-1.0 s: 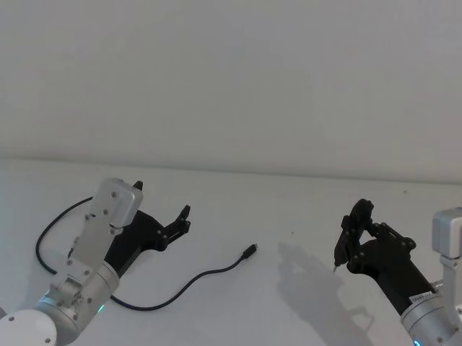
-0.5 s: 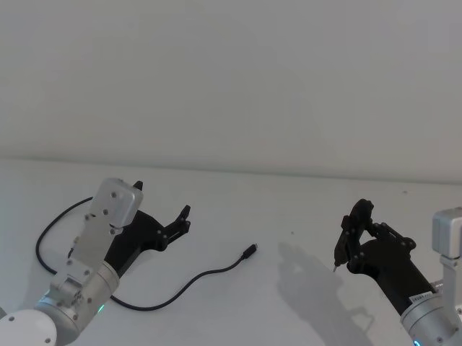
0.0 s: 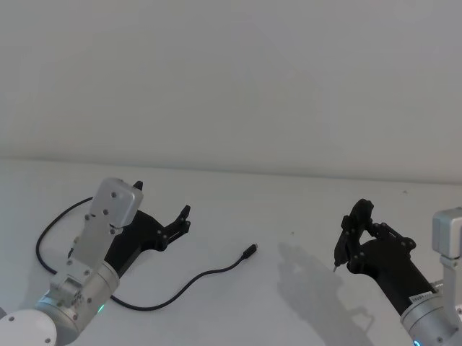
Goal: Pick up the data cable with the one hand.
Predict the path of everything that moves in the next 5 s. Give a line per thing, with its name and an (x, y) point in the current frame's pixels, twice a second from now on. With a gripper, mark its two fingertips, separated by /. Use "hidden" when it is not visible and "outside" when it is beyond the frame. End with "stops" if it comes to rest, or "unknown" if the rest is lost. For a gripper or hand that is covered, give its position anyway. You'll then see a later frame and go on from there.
black test pen: (352, 233) (352, 233) (342, 223) (317, 201) (294, 183) (285, 177) (283, 176) stops
robot's left gripper: (136, 180)/(181, 204) (136, 180)/(181, 204) (136, 180)/(181, 204) (136, 180)/(181, 204) (143, 184)/(186, 211) (159, 203)/(198, 233) (170, 220)/(203, 252) (182, 229)/(214, 263) (180, 239)/(211, 272) (172, 246)/(204, 278) (175, 253)/(197, 275)
robot's right gripper: (343, 211)/(357, 208) (343, 211)/(357, 208) (339, 207)/(352, 203) (306, 179)/(319, 174) (283, 162)/(295, 157) (275, 157)/(287, 152) stops

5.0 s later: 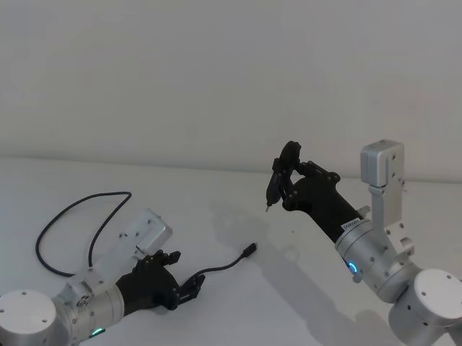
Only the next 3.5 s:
black data cable: (129, 252) (125, 247) stops
black test pen: (282, 174) (282, 174) (274, 184) (263, 187) (257, 192) (254, 197) (254, 200) (255, 202)
robot's left gripper: (175, 253)/(197, 275) (180, 260)/(188, 268) (182, 264)/(184, 266) stops
robot's right gripper: (273, 155)/(285, 150) (274, 154)/(286, 150) (265, 166)/(276, 161) (253, 170)/(264, 165) (247, 174)/(258, 169) (244, 179)/(254, 174) (243, 183)/(253, 178) (244, 185)/(255, 180)

